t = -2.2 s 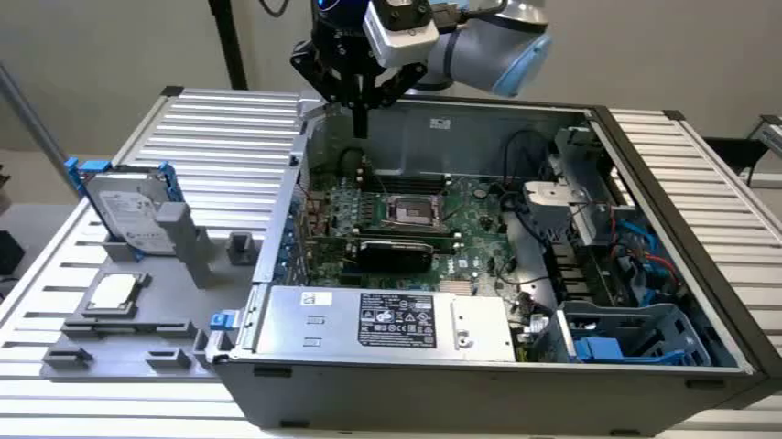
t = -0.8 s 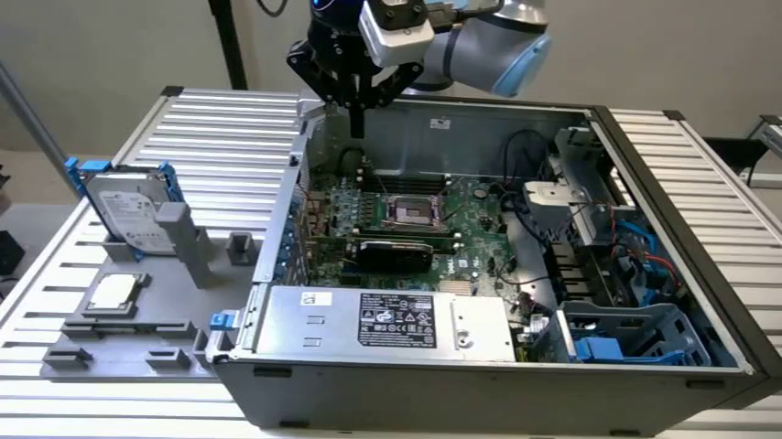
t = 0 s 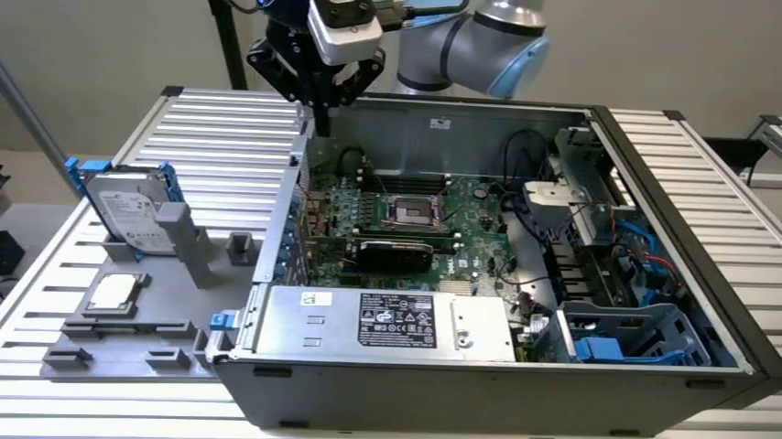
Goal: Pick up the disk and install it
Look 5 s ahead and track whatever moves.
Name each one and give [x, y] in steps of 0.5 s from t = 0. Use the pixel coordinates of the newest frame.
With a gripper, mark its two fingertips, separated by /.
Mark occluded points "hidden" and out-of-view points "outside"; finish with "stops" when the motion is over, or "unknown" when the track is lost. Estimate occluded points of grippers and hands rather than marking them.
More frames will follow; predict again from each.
gripper: [331, 131]/[330, 131] [310, 130]/[309, 130] [288, 129]/[288, 129] [267, 129]/[266, 129] [246, 128]/[245, 128] [224, 127]/[224, 127] [203, 126]/[203, 126] [182, 126]/[181, 126] [161, 126]/[160, 126] [140, 126]/[139, 126] [119, 126]/[118, 126]

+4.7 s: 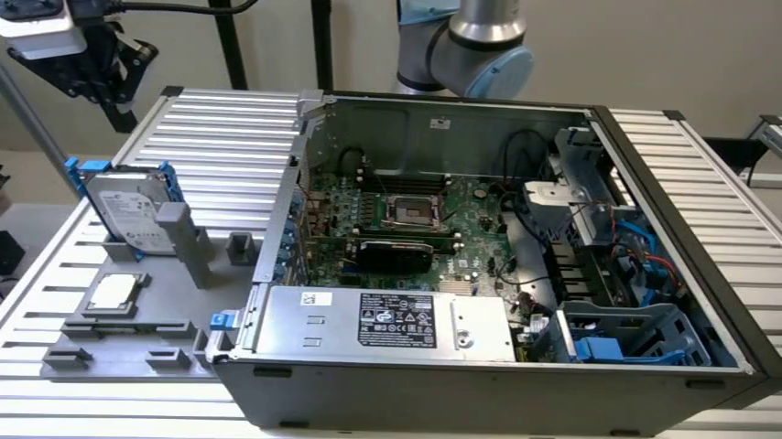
gripper: [132, 126]/[131, 126] [110, 127]/[110, 127] [89, 127]/[89, 127] [77, 125]/[77, 125] stops

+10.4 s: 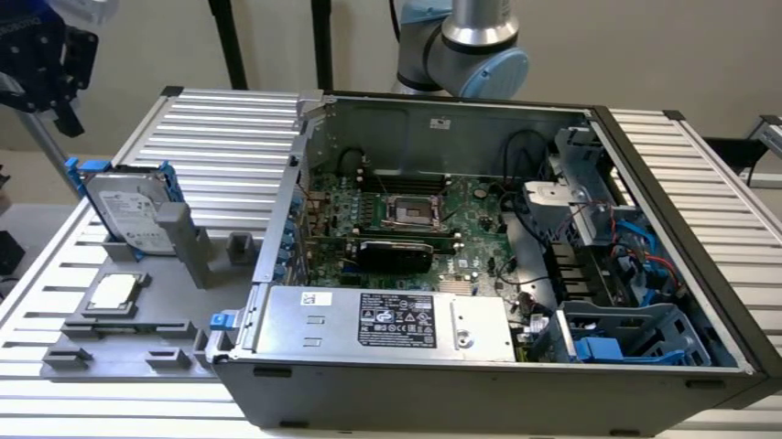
gripper: [74, 130]/[73, 130] [74, 131]/[73, 131] [74, 131]/[73, 131] [74, 132]/[74, 132] [74, 133]/[74, 133] [75, 134]/[74, 134] [75, 134]/[75, 134] [76, 133]/[76, 134] [78, 131]/[75, 136] [85, 129]/[73, 146] [90, 131]/[74, 155]

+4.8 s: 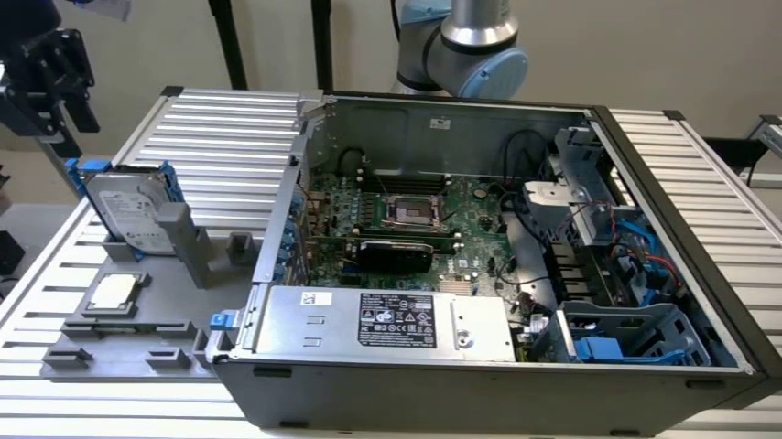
gripper: [88, 131]/[74, 152] [93, 135]/[77, 159] [96, 142]/[81, 166] [100, 148]/[85, 172] [103, 154]/[89, 178] [107, 160]/[92, 184] [110, 166]/[96, 190] [113, 172]/[99, 196] [114, 180]/[105, 196] stops

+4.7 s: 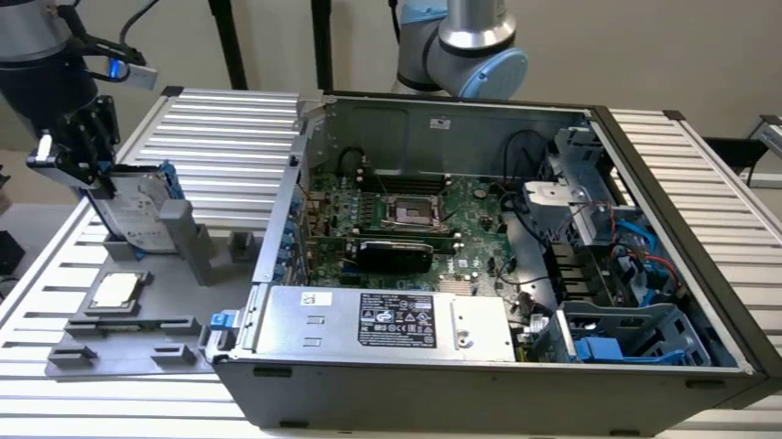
hard disk in blue caddy: [134, 209] [134, 209] [134, 209] [134, 209] [133, 207] [128, 199] [122, 187] [116, 173] [109, 158] [103, 142] [99, 133]
gripper: [114, 182]/[105, 196] [113, 183]/[106, 195] [112, 184]/[105, 196] [112, 184]/[105, 197] [112, 183]/[104, 195] [107, 174]/[99, 187] [99, 160]/[91, 172] [91, 144]/[82, 157] [84, 128]/[74, 140] [78, 110]/[68, 122] [77, 90]/[66, 102]

